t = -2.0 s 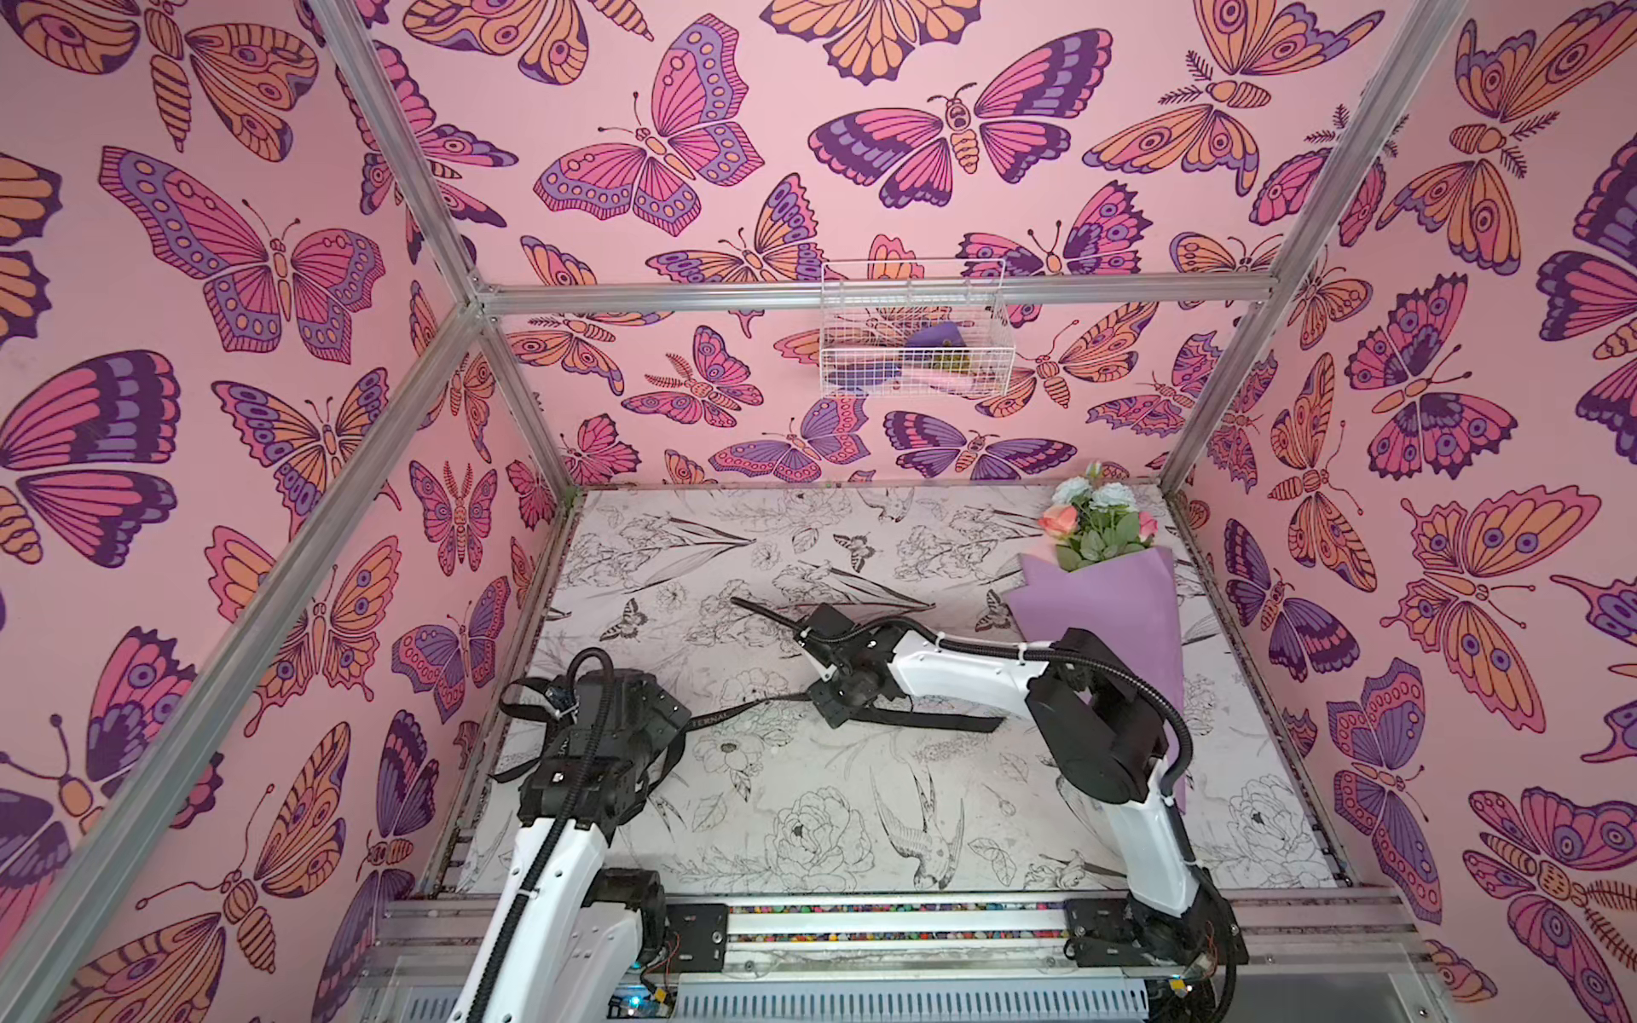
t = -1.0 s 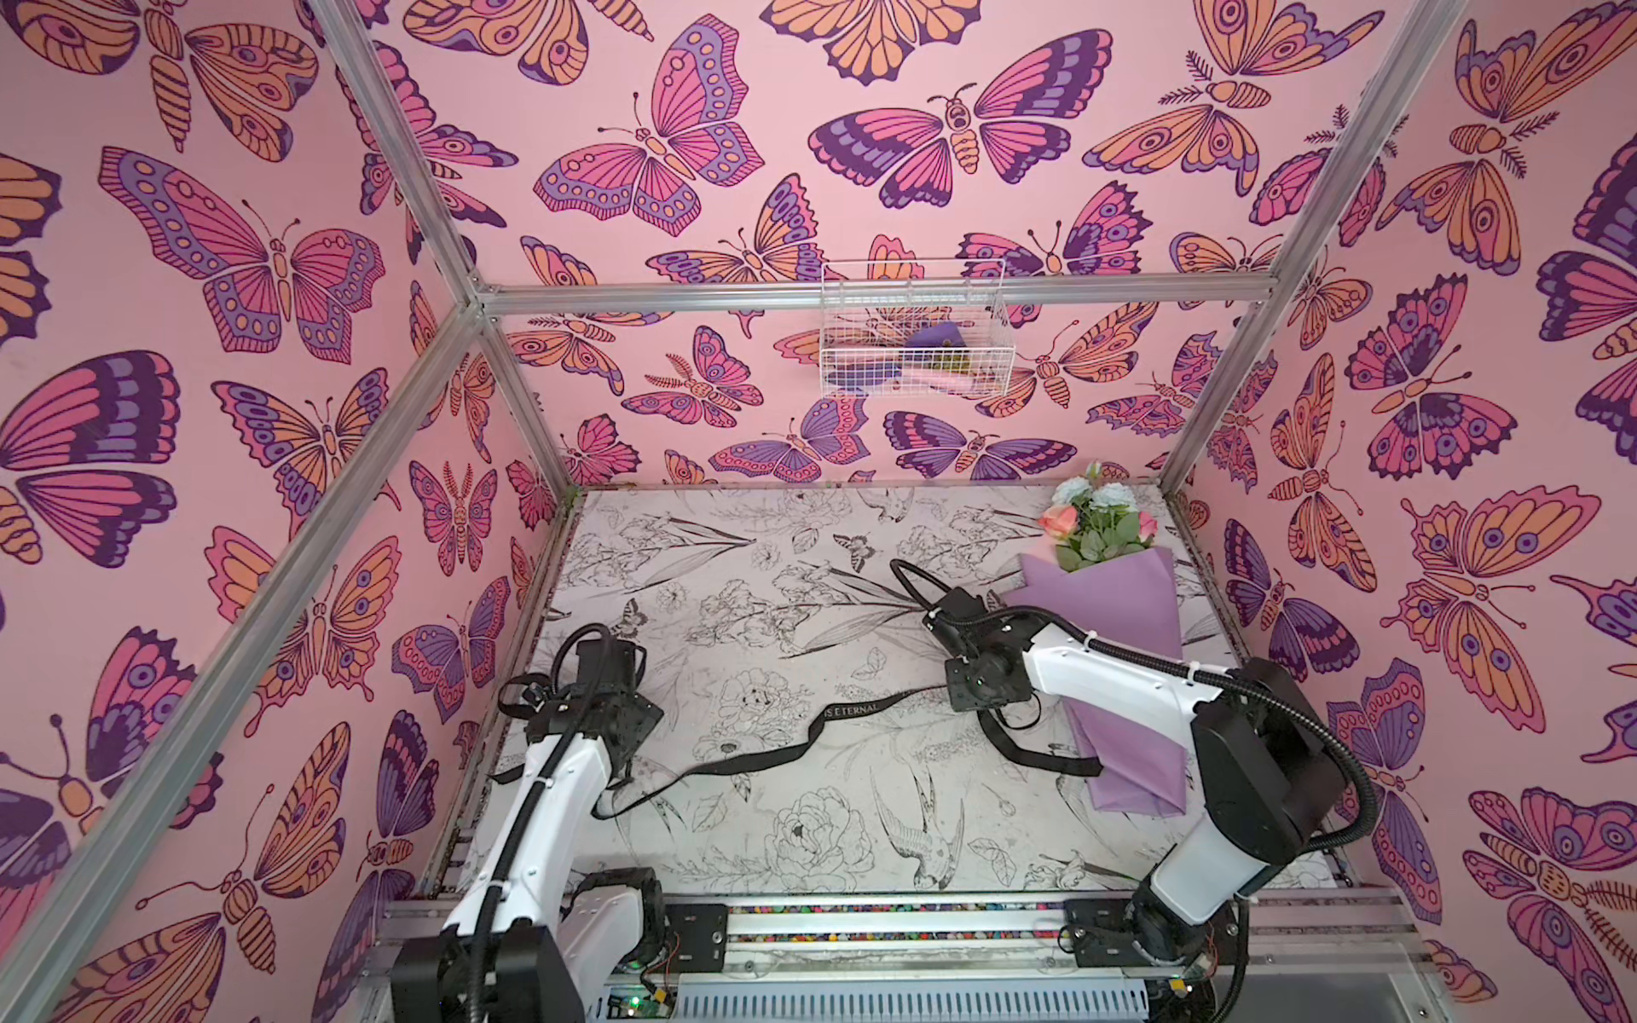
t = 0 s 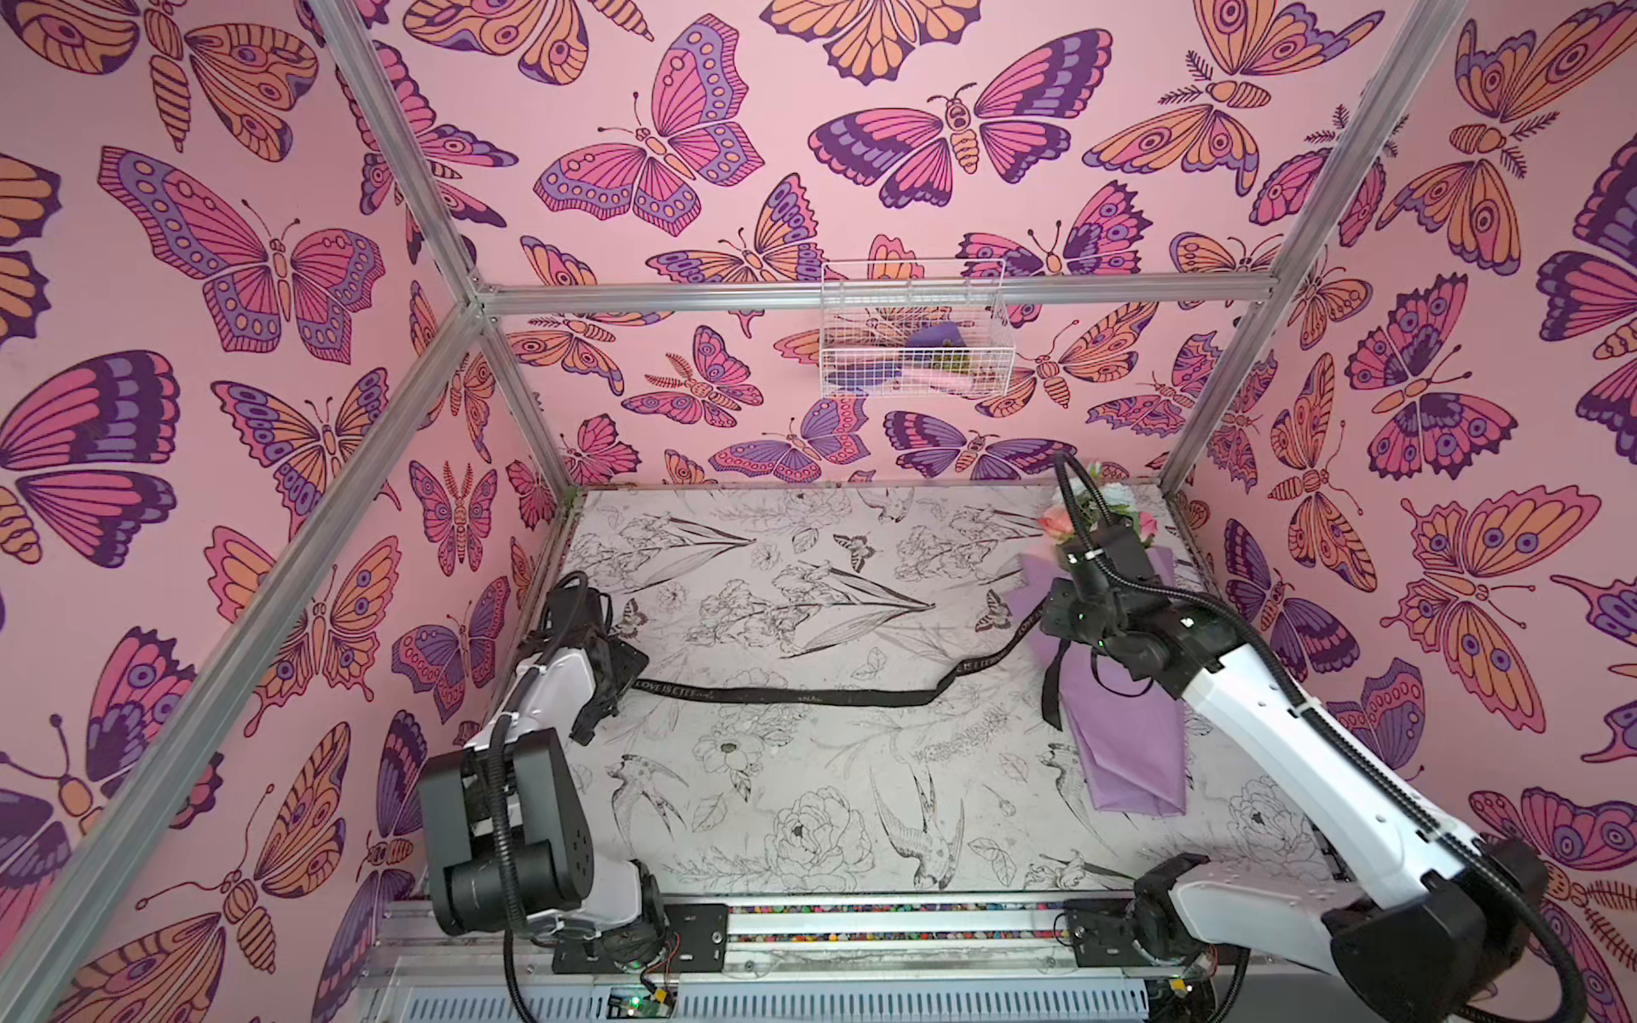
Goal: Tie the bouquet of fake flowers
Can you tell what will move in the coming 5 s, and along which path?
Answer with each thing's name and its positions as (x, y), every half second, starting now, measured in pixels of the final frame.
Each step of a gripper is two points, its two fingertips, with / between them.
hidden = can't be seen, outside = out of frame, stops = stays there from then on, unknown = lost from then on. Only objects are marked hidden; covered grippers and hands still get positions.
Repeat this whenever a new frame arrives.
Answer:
robot's left gripper: (587, 724)/(627, 671) (614, 687)/(645, 645) (623, 668)/(658, 616) (725, 629)/(769, 590) (937, 619)/(978, 609) (1024, 618)/(1053, 614) (1035, 624)/(1058, 621) (1046, 634)/(1066, 632) (1056, 639)/(1071, 637) (1062, 642)/(1079, 640) (1035, 651)/(1061, 649)
robot's right gripper: (1065, 604)/(1067, 604) (1050, 642)/(1051, 642) (1026, 671)/(1038, 675) (1055, 654)/(1110, 678) (1159, 635)/(1218, 673) (1148, 646)/(1200, 687) (1147, 641)/(1199, 680) (1123, 637)/(1171, 675) (1081, 641)/(1133, 671) (1075, 647)/(1127, 670) (1103, 656)/(1105, 657)

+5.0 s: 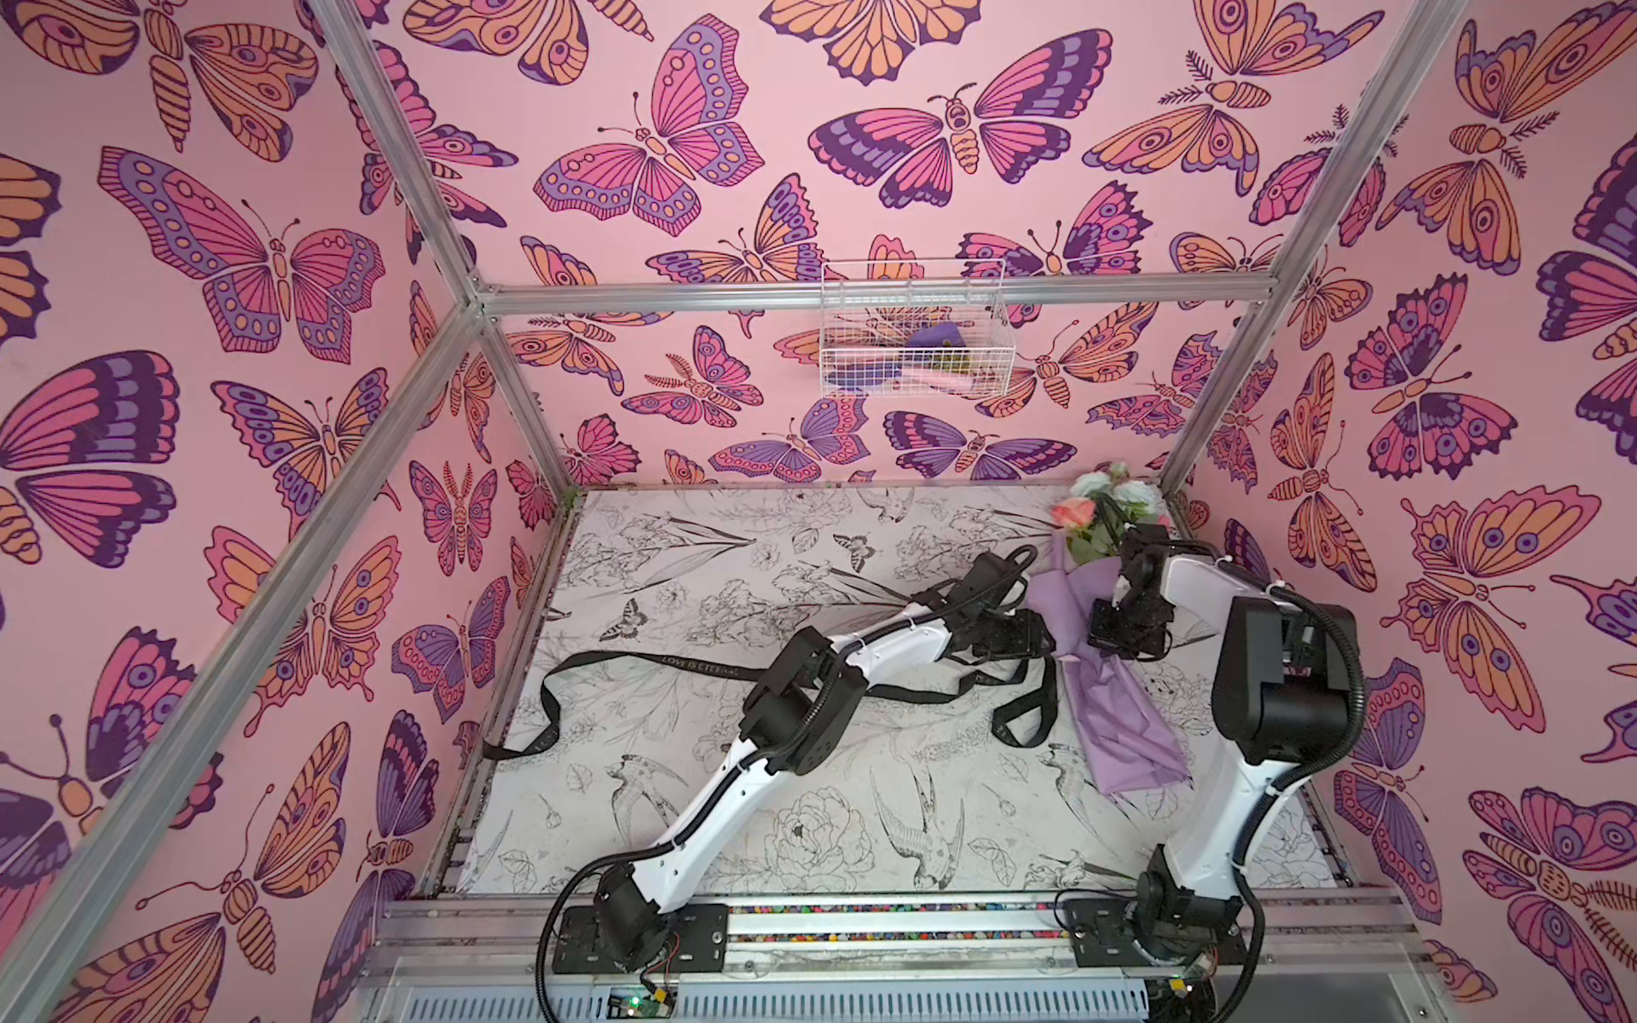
flower bouquet in purple wrap: (1108, 634) (1107, 639) (1100, 640) (1091, 637) (1093, 632) (1096, 629) (1101, 633) (1100, 624) (1055, 609) (968, 629) (882, 648)
robot's left gripper: (1035, 651)/(1061, 649) (1048, 659)/(1073, 659) (1041, 652)/(1053, 652) (1051, 656)/(1052, 656) (1054, 656)/(1055, 656) (1046, 660)/(1057, 659) (962, 640)/(990, 633) (876, 639)/(919, 626) (798, 641)/(852, 619) (730, 651)/(786, 625) (748, 687)/(803, 664)
robot's right gripper: (1103, 656)/(1105, 657) (1097, 664)/(1126, 674) (1085, 649)/(1146, 673) (1067, 638)/(1120, 669) (1052, 647)/(1111, 667) (1067, 651)/(1102, 659) (1098, 658)/(1101, 659) (1107, 643)/(1111, 644) (1021, 632)/(1025, 633) (888, 671)/(892, 672) (865, 668)/(882, 673)

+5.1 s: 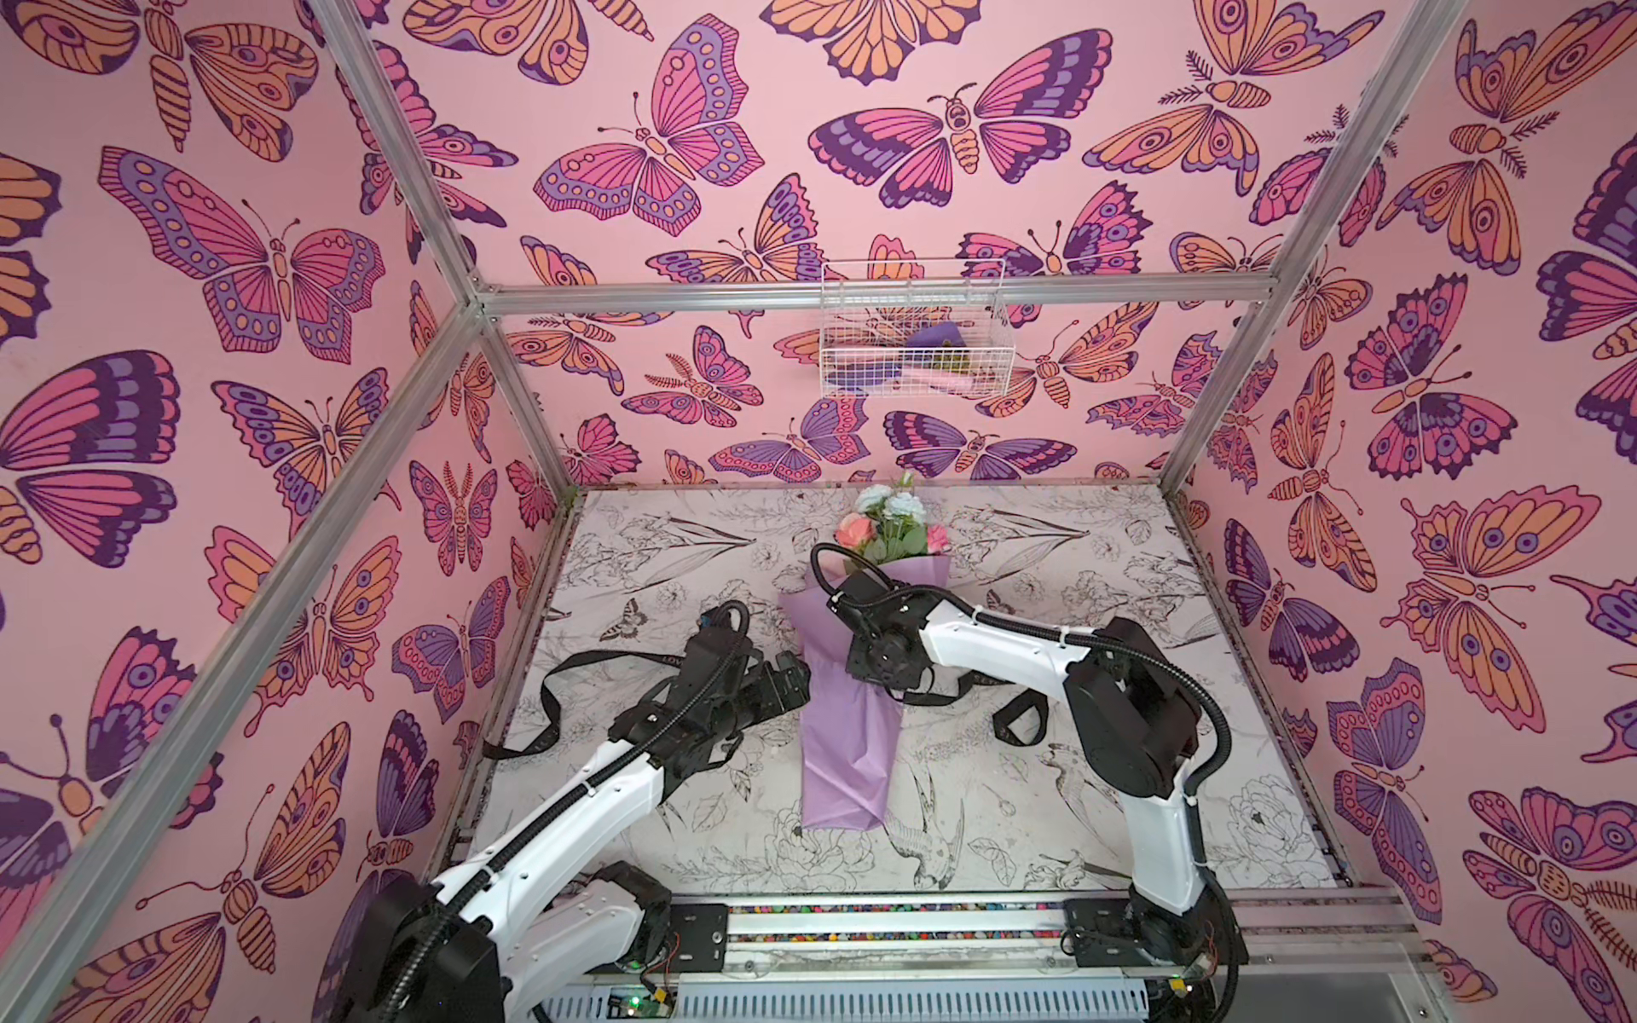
black ribbon: (813, 680) (813, 680) (813, 680) (813, 680) (828, 693) (839, 703) stops
flower bouquet in purple wrap: (864, 652) (865, 653) (866, 654) (867, 655) (880, 663) (892, 670) stops
robot's left gripper: (751, 692)/(807, 669) (765, 700)/(812, 684) (785, 708)/(821, 698) (811, 717)/(826, 712) (830, 725)/(834, 724) (858, 741)/(861, 740) (834, 716)/(856, 709) (843, 698)/(846, 698) (851, 695)/(853, 695) (841, 691)/(859, 686) (724, 675)/(772, 649)
robot's right gripper: (864, 669)/(885, 674) (865, 665)/(903, 676) (906, 662)/(949, 674) (987, 720)/(1026, 732) (1028, 724)/(1030, 725) (1148, 687)/(1153, 690) (1122, 654)/(1157, 673) (974, 706)/(992, 708) (899, 716)/(911, 716) (920, 736)/(930, 737) (916, 722)/(928, 723)

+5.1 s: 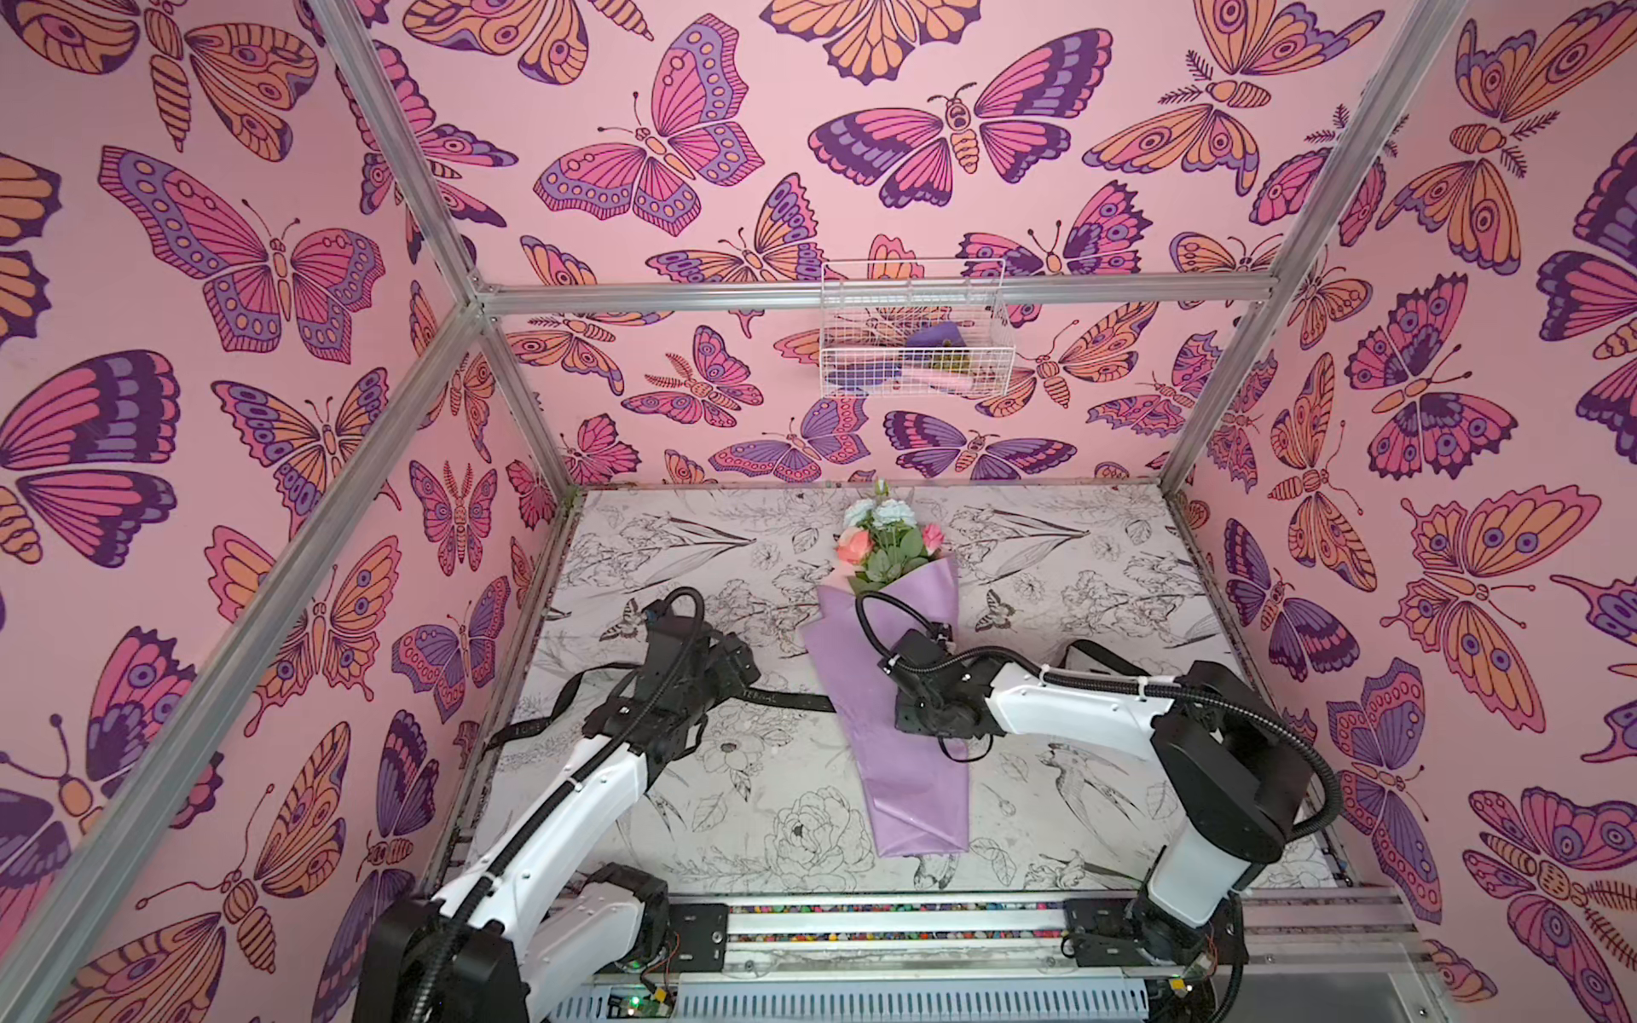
robot's left gripper: (701, 679)/(749, 650) (757, 689)/(794, 671) (832, 671)/(858, 662) (848, 677)/(862, 673) (855, 676)/(857, 675) (859, 674)/(859, 673) (859, 673)/(860, 673) (860, 674)/(861, 673) (854, 675)/(864, 671) (769, 656)/(801, 637) (570, 709)/(606, 648)
robot's right gripper: (913, 712)/(925, 714) (916, 677)/(928, 679) (927, 665)/(939, 668) (913, 666)/(926, 669) (911, 655)/(923, 659) (933, 674)/(941, 679) (956, 660)/(965, 667) (961, 655)/(969, 659) (902, 712)/(909, 713) (895, 704)/(901, 705) (891, 702)/(897, 703)

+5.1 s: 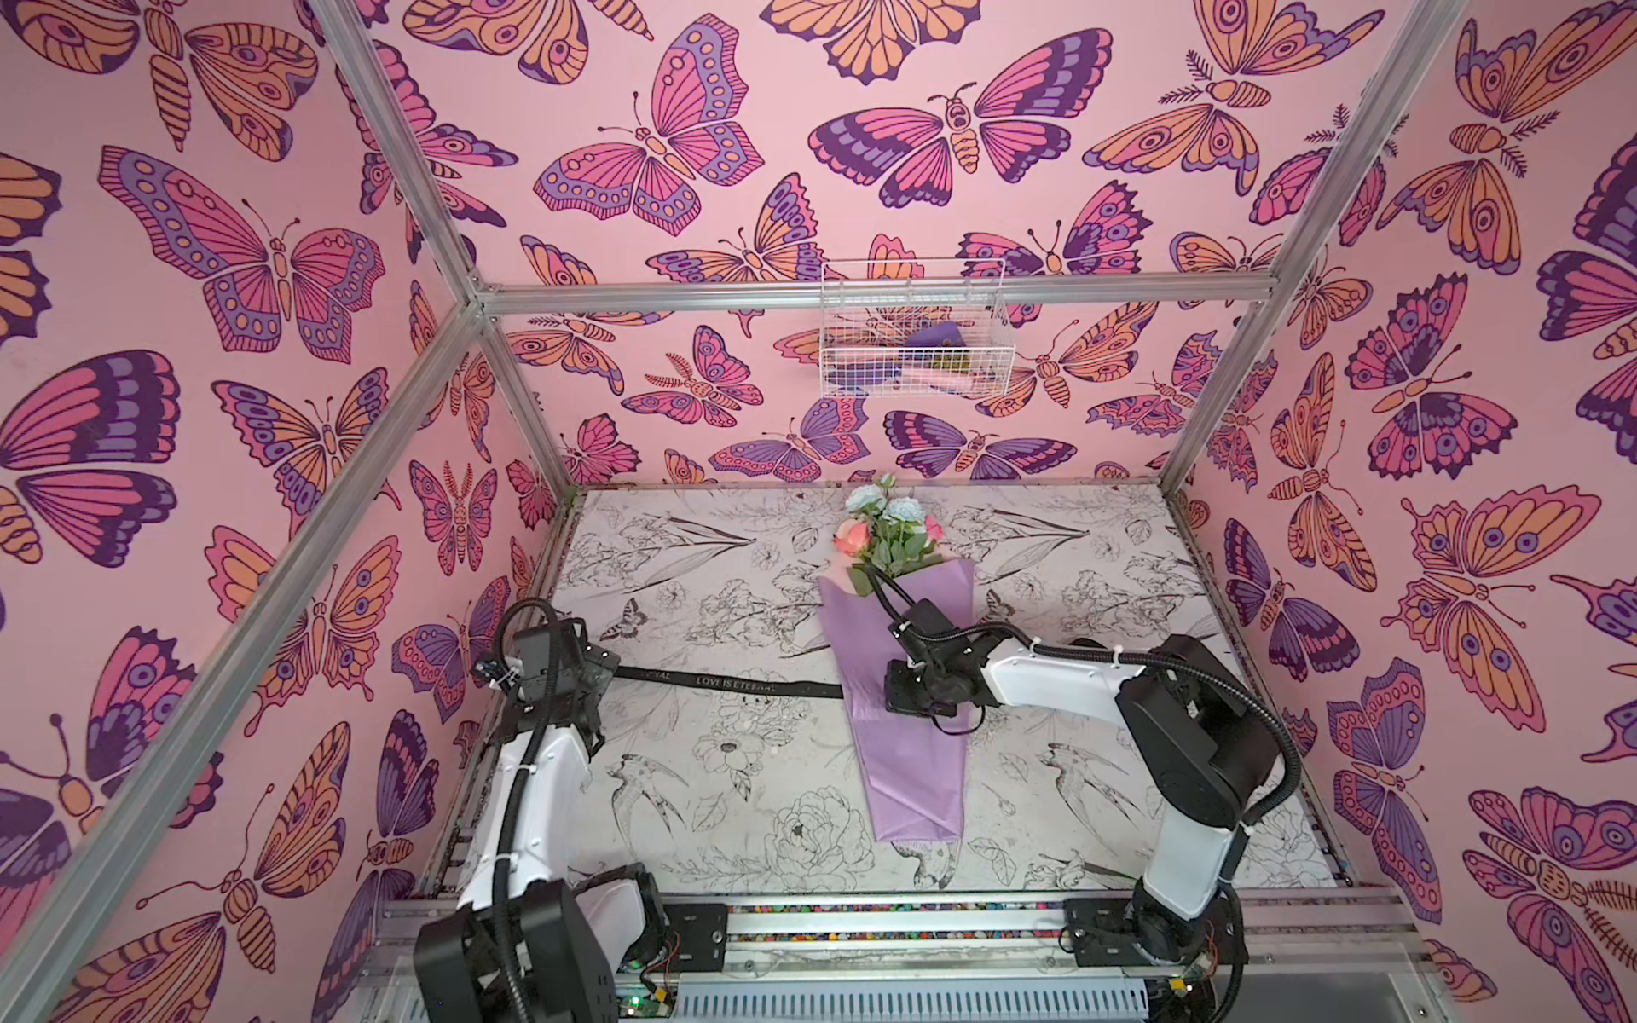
black ribbon: (834, 691) (832, 689) (831, 688) (833, 688) (843, 688) (897, 695) (953, 696) (967, 696) stops
robot's left gripper: (555, 724)/(589, 660) (526, 755)/(548, 695) (528, 728)/(541, 685) (537, 705)/(537, 703) (594, 636)/(594, 635) (730, 614)/(731, 613) (855, 627)/(855, 627) (887, 604)/(887, 604) (901, 593)/(902, 593) stops
robot's right gripper: (890, 702)/(896, 703) (882, 700)/(887, 701) (881, 700)/(886, 702) (882, 700)/(886, 702) (882, 701)/(887, 702) (886, 707)/(895, 709) (905, 689)/(917, 691) (1120, 685)/(1151, 707) (1168, 711)/(1210, 760) (1158, 711)/(1196, 753) (1157, 707)/(1159, 710)

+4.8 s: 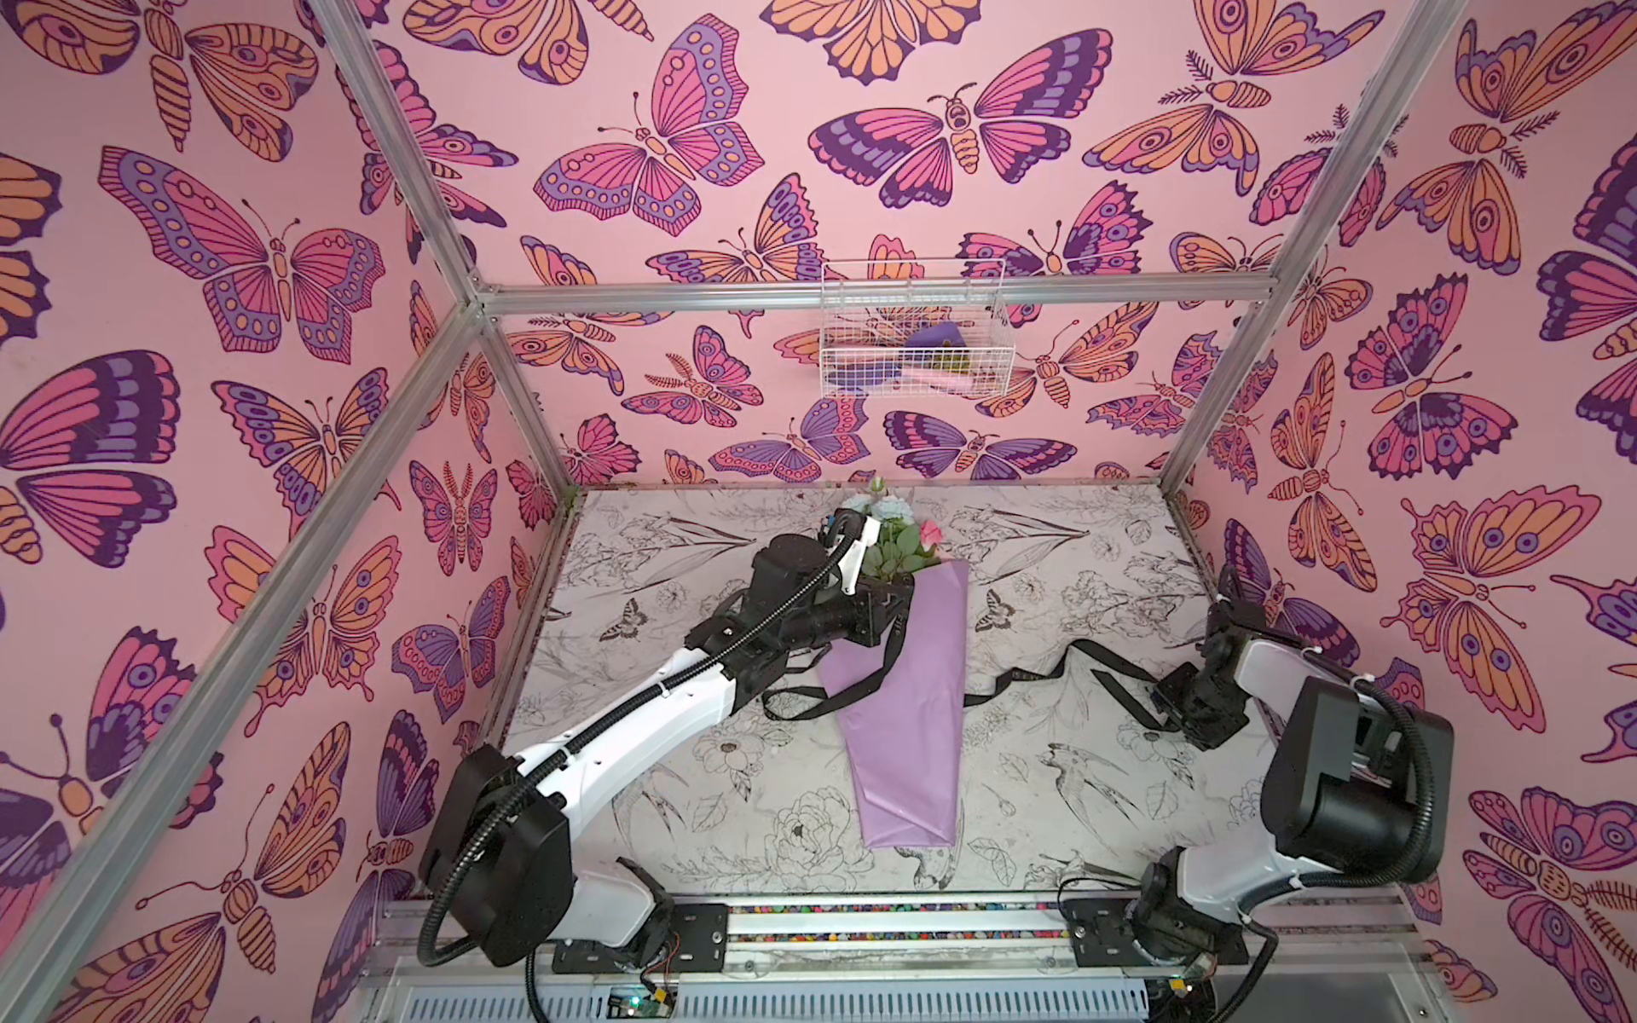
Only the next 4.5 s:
black ribbon: (972, 696) (972, 689) (970, 666) (967, 629) (966, 623) (920, 632) (881, 622) (857, 664) (834, 696) (834, 696)
robot's left gripper: (910, 597)/(911, 597) (909, 595)/(910, 596) (900, 594)/(901, 594) (859, 551)/(860, 552) (853, 550)/(854, 550) (849, 522)/(850, 523) (861, 544)/(862, 545) (868, 595)/(869, 596) (858, 594)/(859, 596) (831, 565)/(832, 566)
robot's right gripper: (1160, 712)/(1185, 739) (1161, 674)/(1162, 675) (1140, 539)/(1141, 540) (1140, 476)/(1141, 476) (1178, 455)/(1179, 455) (987, 482)/(988, 482) (831, 495)/(832, 495) (743, 616)/(752, 615) (799, 593)/(829, 592) (964, 601)/(1000, 605)

